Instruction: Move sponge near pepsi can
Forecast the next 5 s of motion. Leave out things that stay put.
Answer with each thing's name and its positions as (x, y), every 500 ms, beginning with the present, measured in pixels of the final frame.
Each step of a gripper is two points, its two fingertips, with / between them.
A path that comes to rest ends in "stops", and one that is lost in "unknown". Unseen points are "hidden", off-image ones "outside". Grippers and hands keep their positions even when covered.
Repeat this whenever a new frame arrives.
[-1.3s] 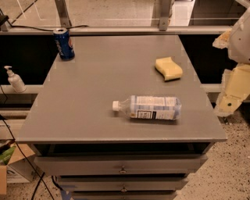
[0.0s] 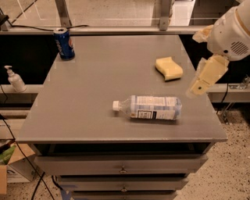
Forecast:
yellow sponge: (169, 69) (169, 69) (169, 69) (169, 69) (169, 69) (169, 69) (169, 69) (168, 69) (164, 59) (158, 46) (147, 40)
robot gripper: (191, 95)/(195, 38) (188, 82)/(195, 28) (183, 75)/(195, 25) (177, 72)/(194, 27) (170, 70)/(190, 32) (165, 71)/(188, 39) (161, 75)/(180, 50) (159, 76)/(169, 61) (156, 65)/(162, 53) (151, 50)/(156, 38) (141, 43)/(146, 32)

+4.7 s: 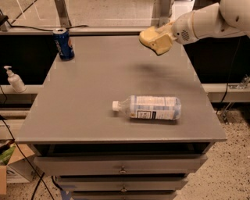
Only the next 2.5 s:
yellow sponge: (155, 41) (143, 40) (130, 38) (107, 42) (89, 48) (80, 52)
robot gripper: (149, 45)/(154, 33) (137, 43)/(142, 32) (125, 41)/(129, 30) (103, 45)/(106, 34) (84, 50)/(87, 40) (76, 54)/(79, 44)

